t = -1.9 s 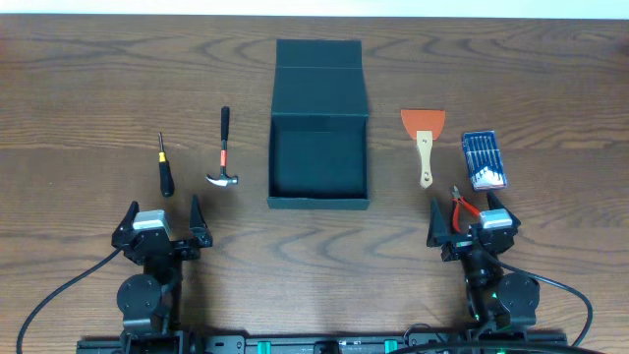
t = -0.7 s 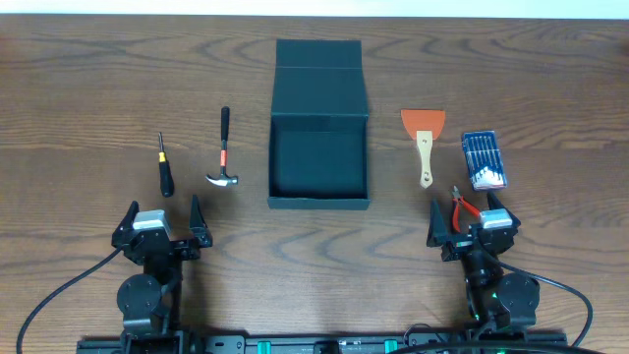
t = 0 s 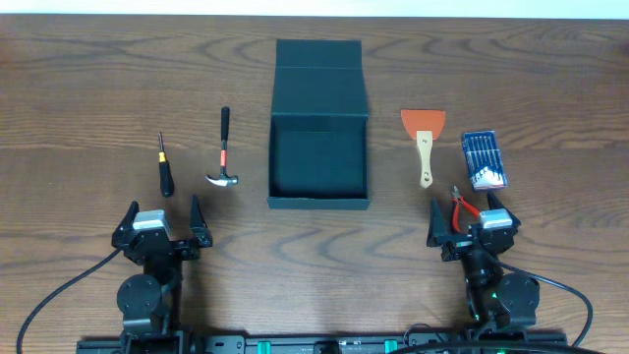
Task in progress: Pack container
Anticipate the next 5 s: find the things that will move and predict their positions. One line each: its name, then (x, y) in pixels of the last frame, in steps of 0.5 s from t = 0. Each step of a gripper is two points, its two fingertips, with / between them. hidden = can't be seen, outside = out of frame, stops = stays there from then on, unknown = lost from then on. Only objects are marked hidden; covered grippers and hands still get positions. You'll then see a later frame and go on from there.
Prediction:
robot's right gripper: (434, 200)/(487, 193) (434, 200)/(487, 193) (458, 169)/(518, 167) (449, 113)/(505, 112) (424, 136)/(471, 135) (463, 151)/(511, 145) (461, 170)/(505, 166) (469, 169)/(514, 163) (468, 174)/(512, 169) (463, 169)/(506, 165) (462, 165)/(505, 161)

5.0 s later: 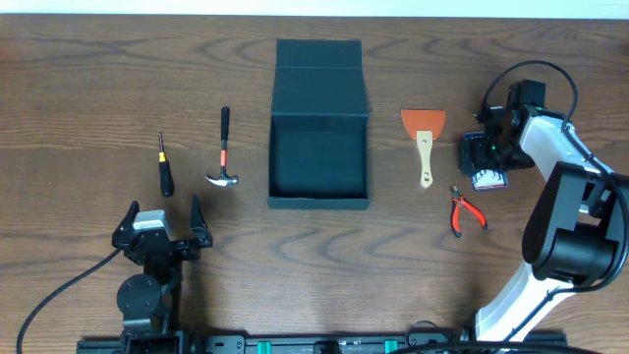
blue precision screwdriver set case: (485, 160) (484, 160) (483, 160) (483, 160) (484, 160) (485, 160) (485, 160) (486, 156) (487, 153) (482, 138) (467, 108)
robot's right gripper: (462, 165)/(505, 161) (460, 163)/(502, 161) (464, 164)/(502, 163) (466, 165)/(501, 163) (468, 165)/(500, 163) (470, 165)/(499, 163) (470, 165)/(499, 163) (470, 165)/(499, 164) (470, 165)/(499, 163) (479, 140)/(510, 138) (462, 112)/(493, 105)

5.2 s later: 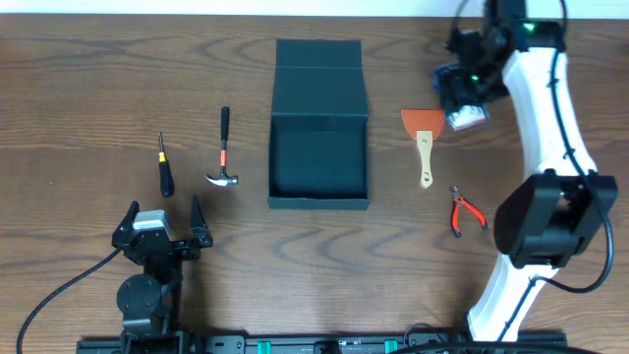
blue precision screwdriver set case: (461, 96) (374, 105) (322, 133) (317, 137) (322, 148) (326, 152) (329, 156) (332, 159) (335, 158) stops
robot's right gripper: (437, 102)/(468, 92) (360, 118)/(384, 97) (315, 145)/(332, 116) (312, 150)/(327, 121) (317, 163)/(331, 136) (318, 177)/(338, 156) (310, 164)/(338, 154) (321, 163)/(351, 157) (326, 160)/(357, 156) (326, 157)/(357, 154) (324, 162)/(354, 159)

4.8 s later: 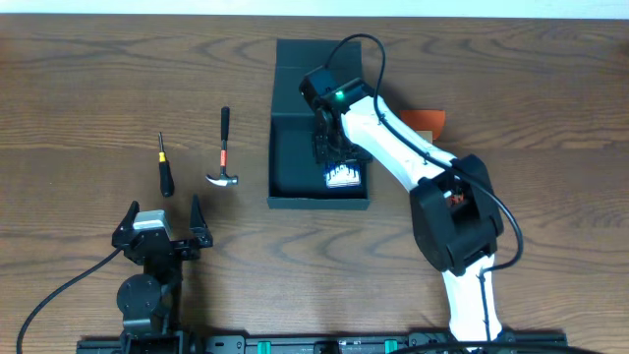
robot's right gripper: (326, 162)/(356, 159) (324, 161)/(354, 159) (324, 161)/(354, 159) (320, 161)/(355, 158) (305, 139)/(339, 136) (365, 105)/(405, 106) (425, 103)/(469, 104) (414, 135)/(458, 129) (406, 163)/(446, 156) (412, 157)/(451, 153) (411, 156)/(448, 154)

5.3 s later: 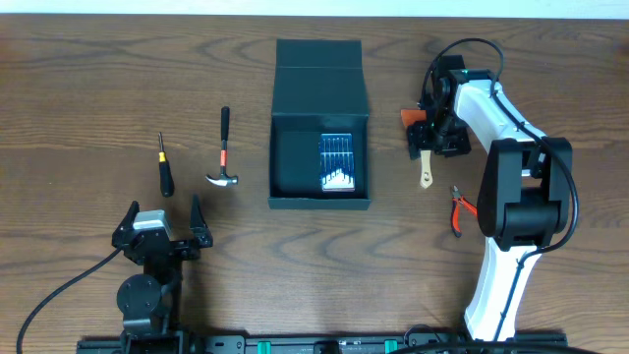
orange scraper with wooden handle: (424, 147) (424, 147) (425, 147) (424, 147) (424, 147) (424, 138) (430, 117) (411, 114) (371, 126) (332, 138) (337, 157)
robot's right gripper: (414, 157)/(445, 155) (420, 158)/(439, 157) (421, 159)/(433, 158) (422, 159)/(430, 159) (422, 159)/(430, 159) (422, 153)/(430, 152) (432, 123)/(440, 123) (412, 114)/(419, 112) (360, 140)/(366, 136) (343, 153)/(349, 148) (346, 173)/(353, 170)

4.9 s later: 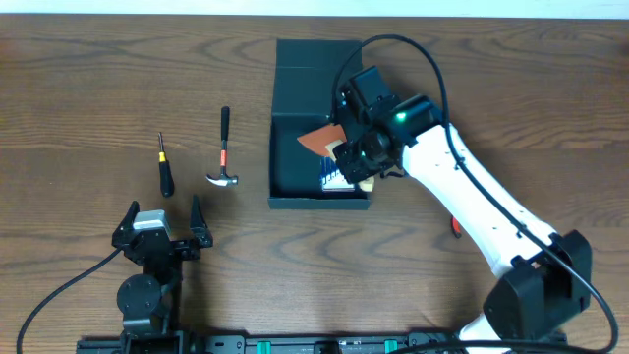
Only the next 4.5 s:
orange scraper with wooden handle: (337, 156) (339, 158) (331, 164) (329, 171) (325, 169) (321, 167) (316, 166) stops
robot's right gripper: (345, 169)/(352, 166) (344, 170)/(351, 168) (339, 178)/(345, 174) (337, 184)/(343, 181) (334, 181)/(340, 177) (328, 186)/(346, 175) (323, 168)/(341, 156) (381, 120)/(407, 112) (456, 117)/(493, 115) (469, 120)/(509, 119)

